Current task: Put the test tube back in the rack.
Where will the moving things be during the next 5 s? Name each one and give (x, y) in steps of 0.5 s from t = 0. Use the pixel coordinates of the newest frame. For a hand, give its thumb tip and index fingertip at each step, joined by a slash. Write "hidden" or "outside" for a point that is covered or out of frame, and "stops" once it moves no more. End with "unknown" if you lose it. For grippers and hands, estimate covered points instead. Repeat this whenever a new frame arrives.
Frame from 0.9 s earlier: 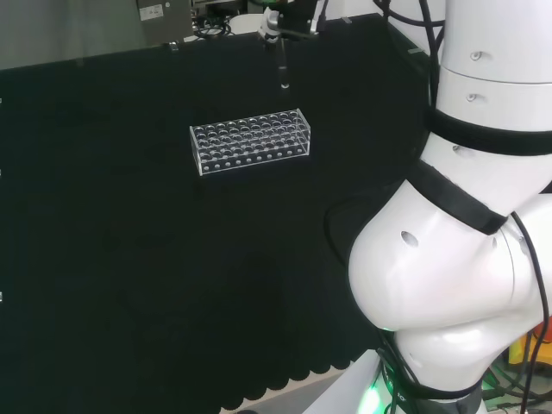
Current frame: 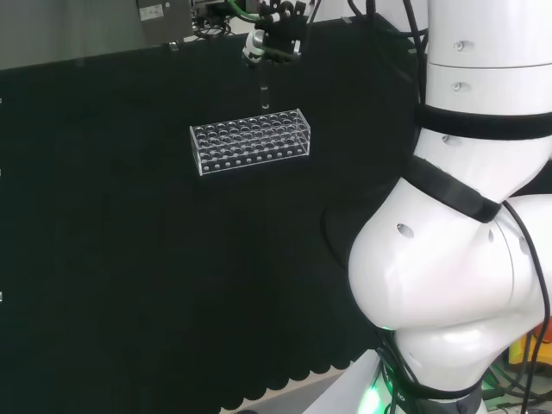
clear glass test tube: (263, 83) (261, 93) (263, 104) (262, 103) (262, 101) (266, 106) (266, 109) (267, 117) (267, 127) (267, 134) (267, 132)
five-fingered robot hand: (256, 68)/(265, 64) (255, 78)/(264, 73) (257, 88)/(266, 84) (256, 87)/(265, 83) (256, 84)/(265, 80) (260, 90)/(269, 86) (260, 93)/(269, 89) (261, 102)/(270, 98) (261, 112)/(271, 108) (260, 119)/(270, 114) (262, 114)/(272, 109)

